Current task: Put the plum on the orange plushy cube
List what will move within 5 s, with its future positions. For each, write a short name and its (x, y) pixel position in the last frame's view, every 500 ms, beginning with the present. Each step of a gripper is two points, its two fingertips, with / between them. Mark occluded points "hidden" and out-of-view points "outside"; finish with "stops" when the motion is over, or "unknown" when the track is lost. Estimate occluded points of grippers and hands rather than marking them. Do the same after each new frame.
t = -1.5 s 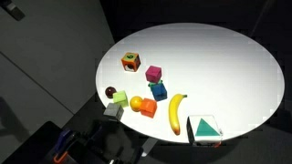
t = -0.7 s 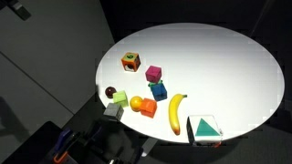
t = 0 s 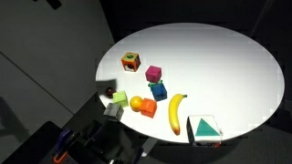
gripper: (57, 9)/(39, 1) (83, 11)/(66, 5) (103, 27)/(87, 22) (115, 41)/(98, 35) (117, 42)/(99, 35) (117, 45)/(100, 38) (120, 60)/(103, 53) (126, 71)/(107, 66) (132, 77)/(112, 76) (133, 73)/(114, 75) (134, 73)/(115, 76)

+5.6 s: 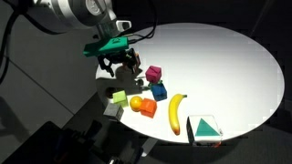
dark red plum: (110, 92) (110, 92) (110, 92) (110, 92) (110, 92) (110, 92) (110, 92) (110, 92) (111, 91) (113, 82) (114, 73)
gripper: (133, 73)/(114, 76) (130, 75)/(112, 79) (128, 76)/(110, 80) (124, 79)/(107, 83) (121, 81)/(103, 86) (119, 85)/(102, 90) (118, 89)/(100, 94) (118, 92)/(102, 97) (116, 93)/(105, 96) (117, 86)/(105, 90) (120, 77)/(108, 79)

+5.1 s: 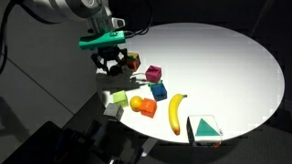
dark red plum: (115, 71) (119, 63) (122, 57) (126, 53) (128, 51) stops
gripper: (122, 74)/(110, 76) (126, 65)/(114, 66) (128, 59)/(117, 60) (132, 55)/(121, 56) (133, 53)/(123, 54) stops

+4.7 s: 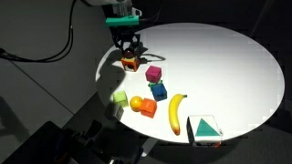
gripper: (134, 55)/(124, 55) (135, 55)/(122, 55) (136, 54)/(120, 55) (136, 51)/(120, 51) (133, 46)/(117, 47) (126, 47)/(110, 47) (122, 49)/(106, 48) (119, 48)/(102, 47) (115, 44)/(98, 43) (112, 39)/(94, 39) (107, 36)/(90, 36)

